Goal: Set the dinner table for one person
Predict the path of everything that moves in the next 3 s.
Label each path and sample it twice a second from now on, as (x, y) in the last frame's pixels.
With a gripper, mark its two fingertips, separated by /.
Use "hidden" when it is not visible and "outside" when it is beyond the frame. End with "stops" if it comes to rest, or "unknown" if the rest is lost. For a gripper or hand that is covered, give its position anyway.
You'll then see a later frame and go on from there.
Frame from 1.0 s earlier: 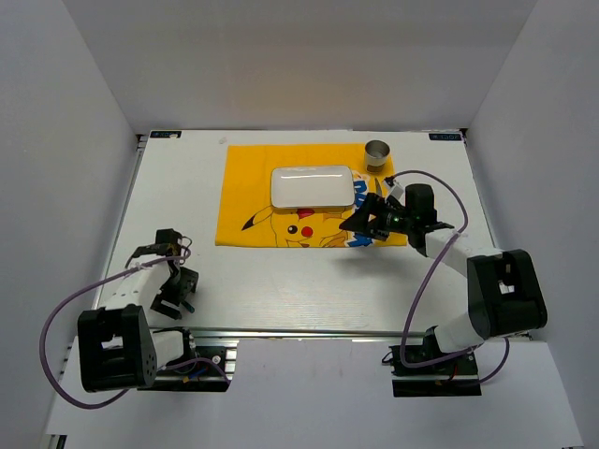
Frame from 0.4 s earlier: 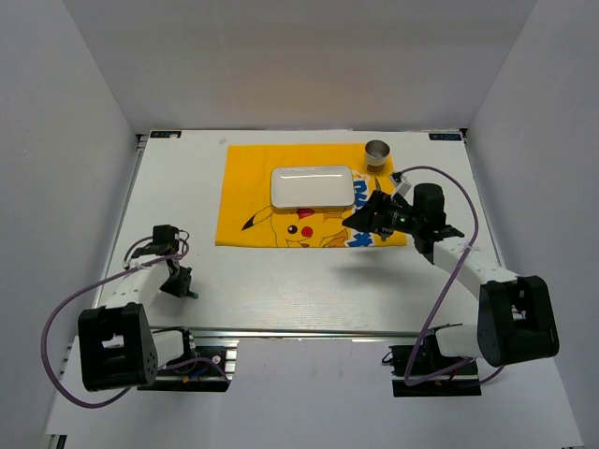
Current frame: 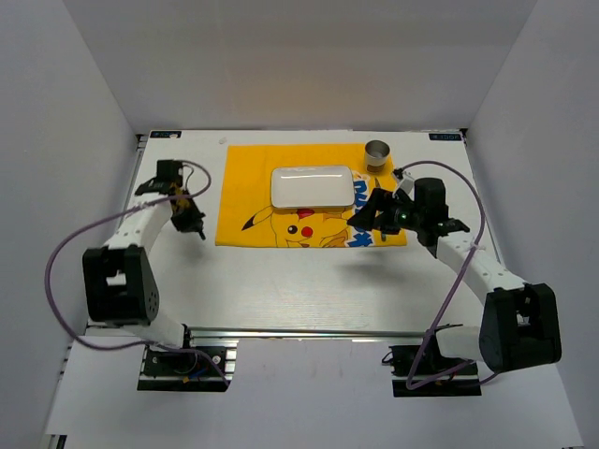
green-handled fork: (189, 210) (239, 190) (240, 196) (241, 203) (241, 207) stops
robot's left gripper: (200, 229)/(201, 228) (237, 211)/(239, 211) (238, 218)/(239, 218) (240, 225)/(242, 224) (240, 226)/(242, 226) (232, 227)/(246, 227) (201, 203)/(232, 197)
robot's right gripper: (348, 221)/(366, 223) (358, 221)/(381, 221) (362, 228)/(385, 227) (362, 231)/(384, 231) (362, 233)/(385, 233) (362, 233)/(385, 232) (387, 213)/(416, 213)

